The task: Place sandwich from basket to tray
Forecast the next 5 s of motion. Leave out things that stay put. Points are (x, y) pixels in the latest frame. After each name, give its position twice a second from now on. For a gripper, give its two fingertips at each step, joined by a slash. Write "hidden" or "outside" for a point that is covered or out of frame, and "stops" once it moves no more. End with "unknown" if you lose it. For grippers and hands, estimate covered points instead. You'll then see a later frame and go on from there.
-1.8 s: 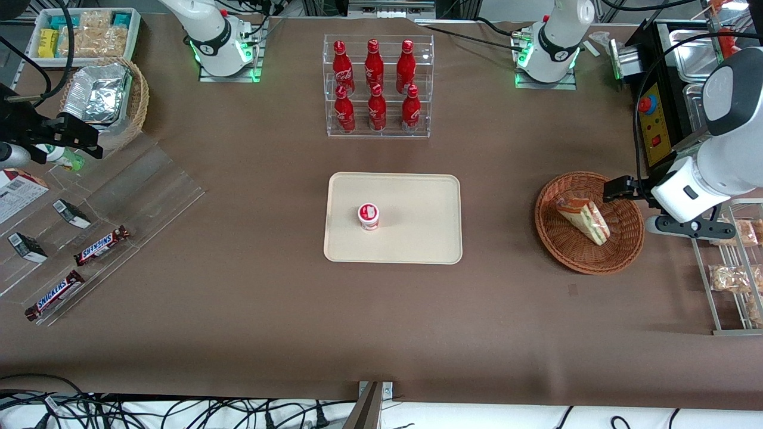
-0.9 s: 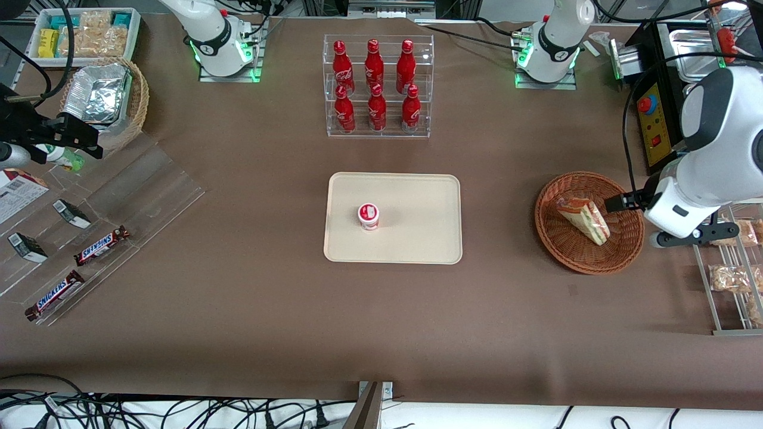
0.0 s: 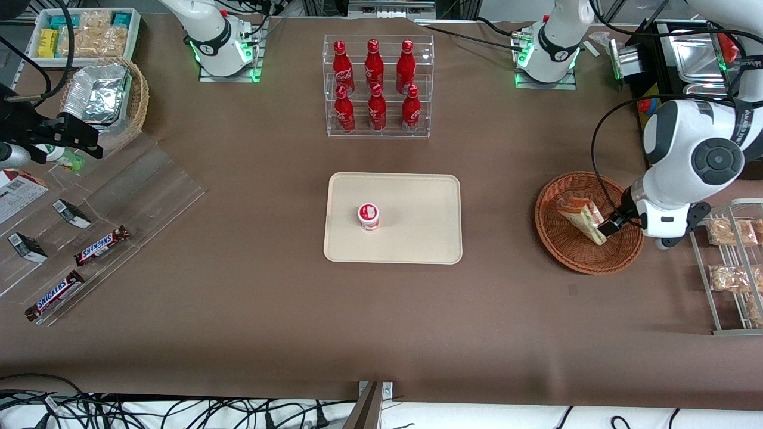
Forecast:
wrapped triangular sandwich: (585, 220) (585, 220) (585, 220) (585, 220) (585, 220) (585, 220) (586, 218) (565, 213) (537, 209) (505, 209) (467, 216)
gripper: (603, 228)/(628, 204) (589, 228)/(609, 202) (578, 226)/(598, 201) (577, 226)/(597, 202) (576, 229)/(595, 205) (580, 223)/(588, 212) (584, 220)/(591, 212) (593, 212)/(603, 206) (562, 204)/(574, 201) (486, 193)/(499, 192) (443, 207)/(455, 207)

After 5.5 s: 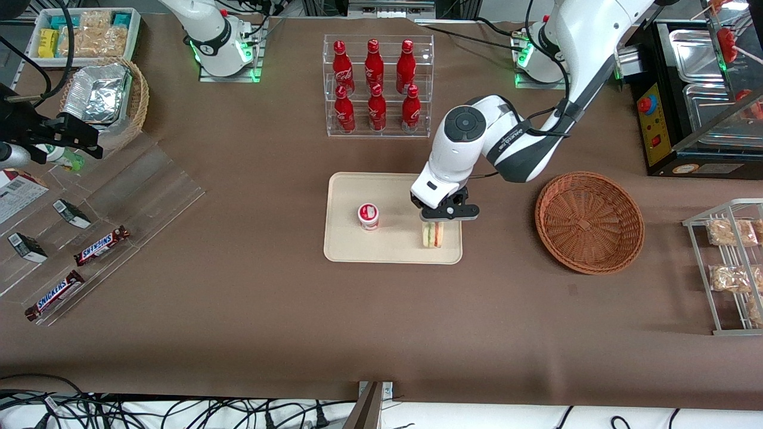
gripper: (427, 211)/(438, 211) (427, 215)/(439, 214) (423, 215)/(434, 214) (422, 214)/(433, 213) (421, 215)/(438, 214) (414, 215)/(445, 211) (408, 206)/(442, 200) (429, 215)/(465, 206) (464, 226)/(502, 212) (493, 222)/(533, 209) (578, 219)/(625, 212)

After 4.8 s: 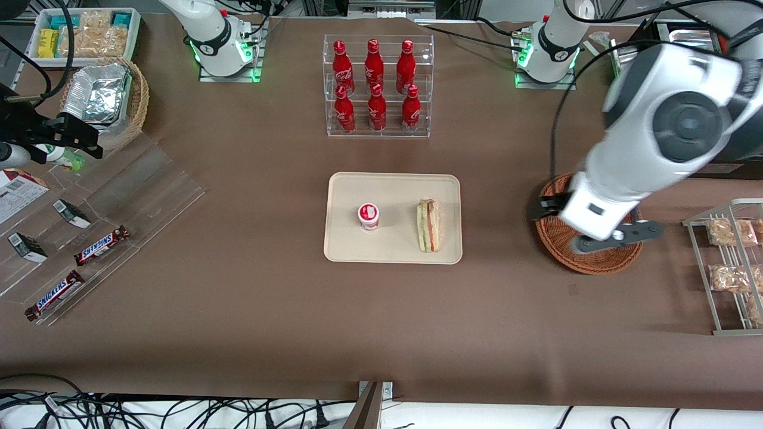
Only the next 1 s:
gripper: (537, 216)/(581, 206) (605, 216)/(650, 216) (622, 210)/(666, 216)

